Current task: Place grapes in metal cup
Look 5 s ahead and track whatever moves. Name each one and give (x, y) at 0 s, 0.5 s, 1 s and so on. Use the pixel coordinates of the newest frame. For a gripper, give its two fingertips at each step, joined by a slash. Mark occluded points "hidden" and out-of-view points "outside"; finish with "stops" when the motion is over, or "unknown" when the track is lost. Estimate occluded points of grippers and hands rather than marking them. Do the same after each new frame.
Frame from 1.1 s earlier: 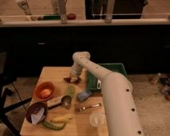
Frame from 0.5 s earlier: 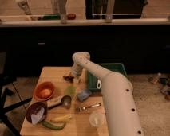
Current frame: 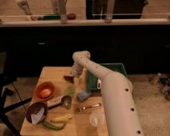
bunch of dark red grapes: (71, 79) (71, 80) (70, 80) (70, 80) (70, 79) (69, 79) (68, 77) (67, 75) (67, 75) (67, 75) (67, 78)
robot's right gripper: (75, 87)/(70, 76) (76, 87)/(72, 75) (76, 84)/(73, 78) (75, 81)/(74, 80) (74, 81)/(74, 80) (73, 79)/(73, 79) (72, 77)/(72, 76) (71, 75)/(70, 74) (71, 75)/(71, 74) (72, 75)/(71, 74) (71, 77)/(71, 76)

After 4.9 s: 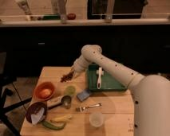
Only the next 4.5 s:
bunch of dark red grapes: (67, 77) (66, 82) (64, 87) (63, 91) (62, 92) (61, 94) (62, 95) (62, 97) (62, 98) (63, 100)
robot's right gripper: (71, 76)/(71, 76) (70, 80)/(69, 80) (69, 86)/(68, 85) (67, 90)/(67, 89) (66, 91)/(66, 90) (66, 92)/(65, 91) (66, 95)/(64, 92) (67, 97)/(64, 92) (69, 102)/(63, 90) (69, 101)/(64, 94)

